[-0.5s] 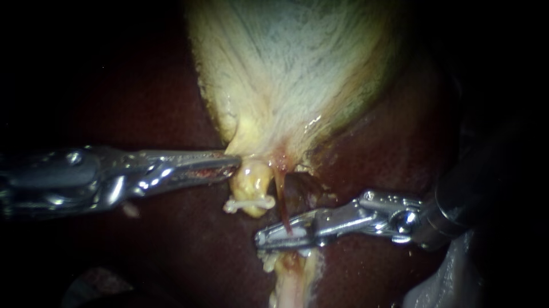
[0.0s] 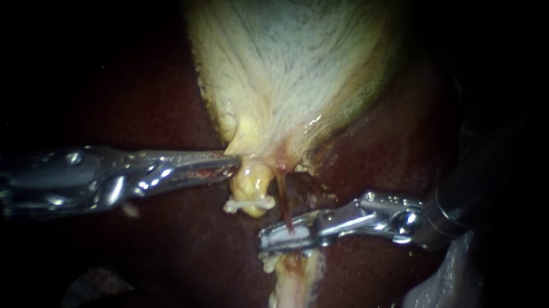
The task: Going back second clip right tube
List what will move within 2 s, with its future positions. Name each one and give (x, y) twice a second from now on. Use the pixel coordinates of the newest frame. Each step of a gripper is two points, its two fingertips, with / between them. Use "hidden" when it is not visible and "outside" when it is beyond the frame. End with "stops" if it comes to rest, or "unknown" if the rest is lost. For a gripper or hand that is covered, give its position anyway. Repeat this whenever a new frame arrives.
white surgical clip: (284, 236) (296, 240) (286, 241) stops
left gripper: (240, 160)/(235, 171) (238, 161)/(232, 172) (238, 161)/(232, 172) (238, 162)/(232, 173) (250, 164)/(245, 175)
right gripper: (260, 235)/(259, 251) (298, 211)/(301, 259) (322, 199)/(324, 250) (347, 180)/(354, 234) (345, 176)/(353, 232)

